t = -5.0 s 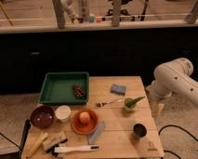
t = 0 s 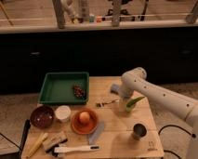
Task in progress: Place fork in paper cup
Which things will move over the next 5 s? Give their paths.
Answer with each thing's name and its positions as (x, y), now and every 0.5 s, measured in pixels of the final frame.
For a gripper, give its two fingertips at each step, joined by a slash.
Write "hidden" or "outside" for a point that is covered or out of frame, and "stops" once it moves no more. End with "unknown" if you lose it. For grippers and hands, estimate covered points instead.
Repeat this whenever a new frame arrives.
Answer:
robot's right gripper: (121, 111)/(118, 93) (119, 111)/(117, 94) (118, 111)/(117, 94) (118, 111)/(117, 95) (118, 112)/(117, 95) (117, 112)/(116, 96) (117, 112)/(117, 96) (117, 112)/(117, 97) (116, 113)/(114, 96) (112, 114)/(108, 98) (110, 115)/(105, 98)

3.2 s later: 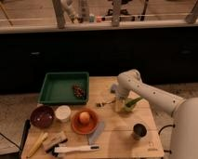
metal fork: (109, 103) (109, 103) (109, 103) (109, 103) (109, 103) (108, 103) (107, 102) (106, 101) (105, 100) (104, 99) (103, 98)
robot's right gripper: (117, 112)/(117, 97) (117, 112)/(116, 96) (114, 114)/(112, 97) (110, 115)/(106, 98) (109, 115)/(104, 99) (109, 114)/(105, 100) (108, 109)/(107, 104) (109, 106)/(108, 105) (111, 105)/(110, 104) (112, 103)/(111, 102) (112, 100)/(111, 99)

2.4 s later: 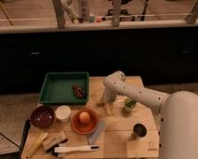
metal fork: (109, 103) (107, 102) (106, 101) (105, 100) (104, 99) (103, 98) (102, 97) (101, 96) (100, 95) (98, 95) (94, 97)
robot's right gripper: (108, 114)/(104, 99) (108, 110)/(106, 103) (109, 107)/(108, 106) (109, 106)/(109, 105) (112, 103)/(111, 102) (112, 100)/(111, 99) (110, 99)/(109, 98) (106, 98)/(105, 97) (100, 98)/(99, 97) (92, 99)/(91, 98) (85, 100)/(84, 99)

